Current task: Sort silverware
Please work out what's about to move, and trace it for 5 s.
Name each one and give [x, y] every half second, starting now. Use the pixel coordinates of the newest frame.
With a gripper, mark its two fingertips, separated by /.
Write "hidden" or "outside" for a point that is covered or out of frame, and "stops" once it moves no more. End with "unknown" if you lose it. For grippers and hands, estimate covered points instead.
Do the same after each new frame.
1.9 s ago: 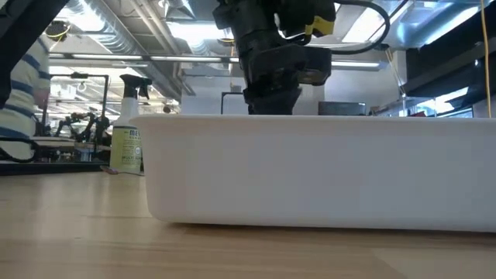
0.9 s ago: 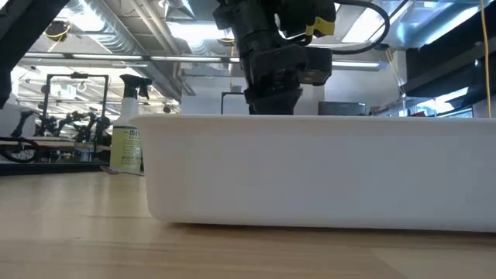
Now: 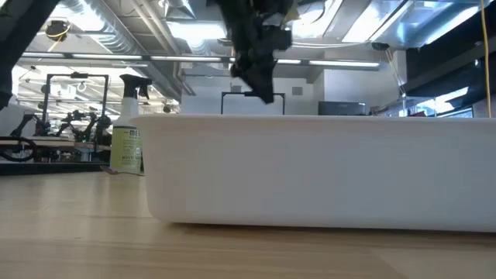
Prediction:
metal fork: hidden hidden hidden hidden hidden hidden hidden hidden hidden [235, 53] [258, 33]
robot's left gripper: [268, 103]/[271, 103] [225, 137]/[227, 137] [214, 158]/[216, 158] [212, 159]/[216, 159] [215, 164]/[219, 164] [220, 169]/[222, 169] [219, 177]/[222, 178] [217, 177]/[217, 177] [218, 120]/[218, 120] [240, 49]/[240, 49] [274, 23]/[274, 23]
robot's right gripper: outside outside outside/[336, 12] [319, 2]/[324, 17] outside/[324, 14] outside/[326, 16] [323, 0]/[327, 17] [324, 2]/[329, 18] outside/[339, 11] outside outside

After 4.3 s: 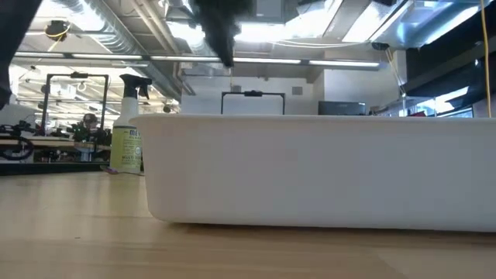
metal fork: [226, 60] [249, 41] [271, 21] [275, 16] [275, 16] [275, 16] [274, 16] [274, 16] [312, 33] [300, 22] [289, 10]
robot's left gripper: [229, 69]/[229, 69] [271, 26]/[271, 26] [273, 22]/[273, 22] [273, 21]/[273, 21] [273, 21]/[273, 21] [273, 21]/[273, 21] [273, 21]/[273, 21] [281, 14]/[279, 16] [292, 1]/[291, 4] [299, 4]/outside outside
robot's right gripper: outside outside outside/[316, 6] outside/[293, 16] [286, 1]/[292, 18] [289, 3]/[291, 10] [290, 8]/[290, 8] [290, 9]/[290, 9] [315, 28]/[315, 28] [319, 6]/[319, 6] outside

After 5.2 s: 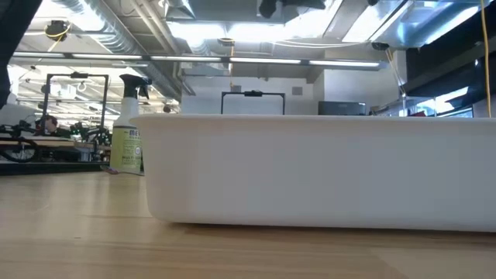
robot's left gripper: [324, 6]/outside outside outside [313, 3]/[320, 3] [312, 7]/[318, 8] outside outside outside outside outside outside
robot's right gripper: outside outside [351, 1]/[351, 1] outside outside outside outside outside outside outside outside

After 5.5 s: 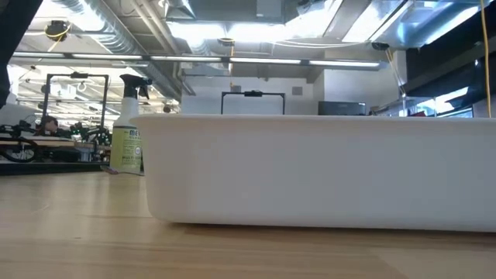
robot's left gripper: outside outside outside outside outside outside outside outside [310, 29]/[313, 28] [297, 80]/[300, 80] [280, 107]/[282, 106]
robot's right gripper: outside outside outside outside outside outside outside outside [354, 29]/[354, 29] [365, 81]/[365, 81] [384, 134]/[384, 134]

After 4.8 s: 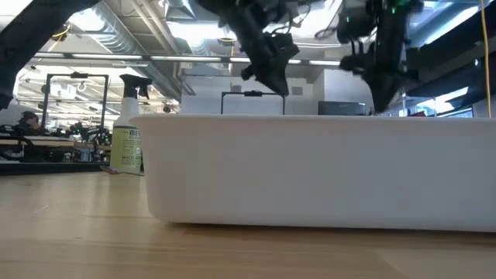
robot's left gripper: [284, 95]/[286, 95] [272, 122]/[275, 122] [273, 129]/[275, 128] [275, 128]/[277, 128] [274, 129]/[276, 128] [272, 130]/[274, 129] [272, 130]/[274, 130] [274, 129]/[276, 129] [274, 129]/[276, 129] [269, 129]/[272, 129] [282, 160]/[285, 158]
robot's right gripper: [377, 112]/[377, 112] [384, 150]/[384, 150] [372, 160]/[372, 160] [363, 155]/[370, 156] [366, 161]/[367, 161] [363, 166]/[363, 164] [366, 171]/[365, 170] [376, 177]/[376, 178] [322, 170]/[321, 170] [327, 145]/[328, 143] [355, 121]/[359, 120]

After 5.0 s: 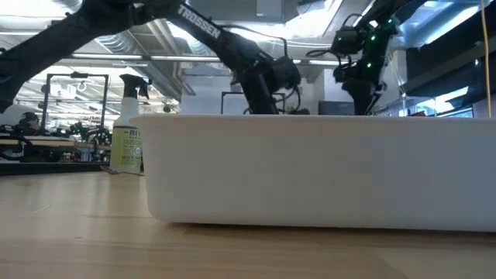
robot's left gripper: [283, 162]/[286, 160] [295, 159]/[298, 157] [292, 165]/[303, 158] [302, 165]/[315, 155] [327, 138]/[334, 125] [320, 93]/[325, 80] [322, 143]/[330, 132] [292, 167]/[306, 159] [284, 169]/[299, 162] [280, 168]/[295, 162] [295, 144]/[304, 137]
robot's right gripper: [356, 120]/[360, 118] [360, 117]/[363, 116] [359, 116]/[361, 116] [357, 116]/[360, 116] [361, 117]/[363, 117] [371, 110]/[375, 108] [377, 105]/[382, 104] [375, 104]/[380, 104] stops

